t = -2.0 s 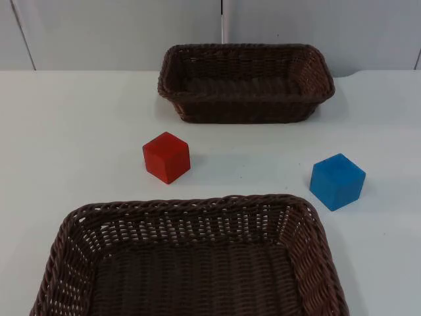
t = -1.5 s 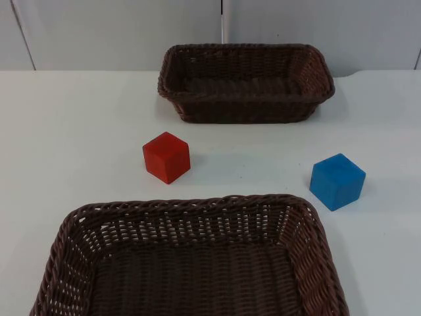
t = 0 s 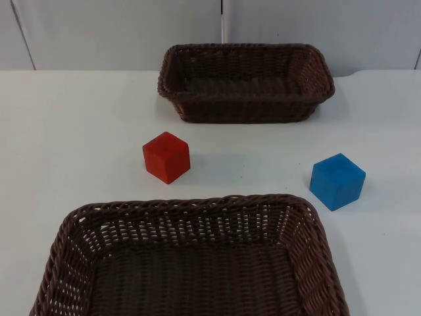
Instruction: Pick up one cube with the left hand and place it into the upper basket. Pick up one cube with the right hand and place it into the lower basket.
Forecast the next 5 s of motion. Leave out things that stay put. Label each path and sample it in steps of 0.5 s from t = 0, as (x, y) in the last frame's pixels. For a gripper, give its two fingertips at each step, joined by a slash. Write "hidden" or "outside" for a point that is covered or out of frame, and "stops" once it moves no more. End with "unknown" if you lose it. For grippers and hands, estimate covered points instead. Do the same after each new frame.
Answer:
red cube: (166, 157) (166, 157) (166, 157) (166, 157) (166, 157) (166, 157) (166, 157) (168, 155) (170, 154) (171, 140) (174, 79)
robot's left gripper: outside outside outside (68, 8)/(126, 9) (91, 70)/(143, 73) (130, 114)/(176, 126) (138, 132)/(181, 145) (146, 156)/(188, 167) (152, 162)/(186, 169) (161, 146)/(184, 149) (161, 87)/(187, 88)

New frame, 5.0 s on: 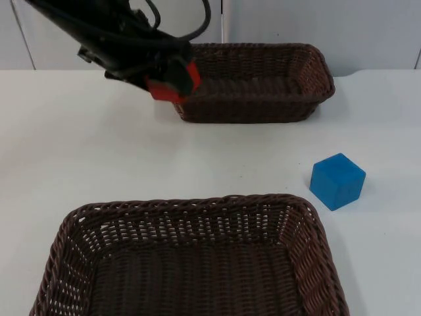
red cube: (174, 79) (174, 78) (180, 70) (194, 43) (209, 45) (226, 64) (229, 80) (230, 84) stops
robot's left gripper: (161, 87)/(187, 88) (162, 86)/(188, 87) (163, 84)/(189, 85) (185, 52)/(210, 49) (200, 47)/(223, 44) (216, 66)/(238, 65) (212, 74)/(243, 72) (223, 40)/(259, 36) (193, 9)/(233, 9) outside outside

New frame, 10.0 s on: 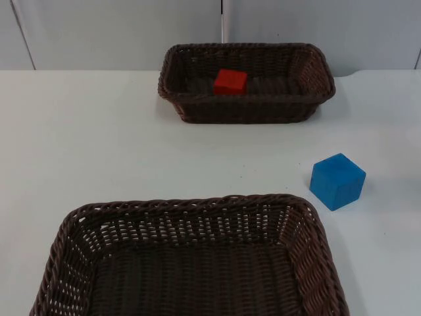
blue cube: (337, 182) (337, 182) (337, 182) (337, 182) (337, 182) (337, 182) (346, 165) (359, 141) (372, 116) (394, 79) (371, 79)
robot's right gripper: outside outside (374, 179)/outside (367, 168)/(420, 144) (330, 176)/(378, 153) (314, 199)/(359, 177) (320, 190)/(349, 177) (326, 173)/(350, 162) (355, 124)/(383, 113) (390, 82)/outside (367, 77)/(398, 61)

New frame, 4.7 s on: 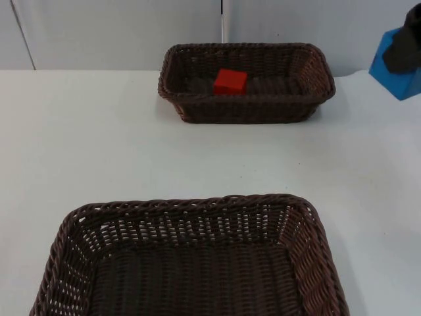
blue cube: (404, 63) (349, 89) (293, 116) (256, 141) (231, 173) (205, 227) (199, 271) (200, 282) stops
robot's right gripper: (398, 66)/outside (341, 87)/(371, 69) (283, 123)/(311, 97) (246, 153)/(273, 120) (218, 190)/(245, 158) (187, 243)/(212, 211) (185, 289)/(207, 257) (185, 298)/(209, 264) (180, 303)/(213, 257) (172, 220)/(213, 176) (188, 83)/(241, 46)

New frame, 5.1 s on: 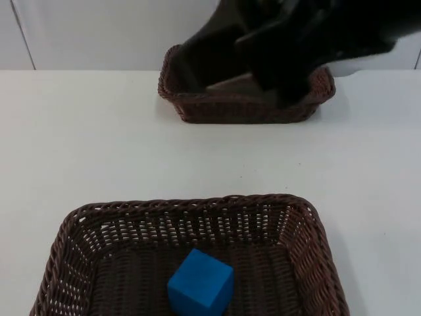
robot's right gripper: (201, 62)/(255, 26) (265, 69)/(311, 26) (366, 78)/(401, 26) outside outside outside outside outside outside outside outside

